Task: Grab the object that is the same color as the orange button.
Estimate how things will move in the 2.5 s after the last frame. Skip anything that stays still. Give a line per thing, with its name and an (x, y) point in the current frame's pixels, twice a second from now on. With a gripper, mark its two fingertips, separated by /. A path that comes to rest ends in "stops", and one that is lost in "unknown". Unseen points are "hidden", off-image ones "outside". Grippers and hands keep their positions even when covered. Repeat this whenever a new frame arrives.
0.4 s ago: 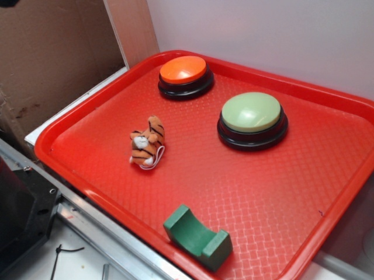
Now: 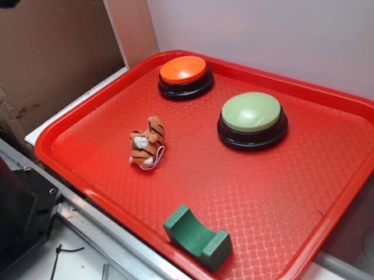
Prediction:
orange plush tiger: (147, 143) (147, 143) (147, 143) (148, 142) (147, 134) (144, 118)
robot's right gripper: outside/(10, 4) (41, 47)/(79, 52) (104, 119)/(147, 118) (130, 156)/(173, 155) (143, 153)/(174, 151) (136, 113)/(161, 118)

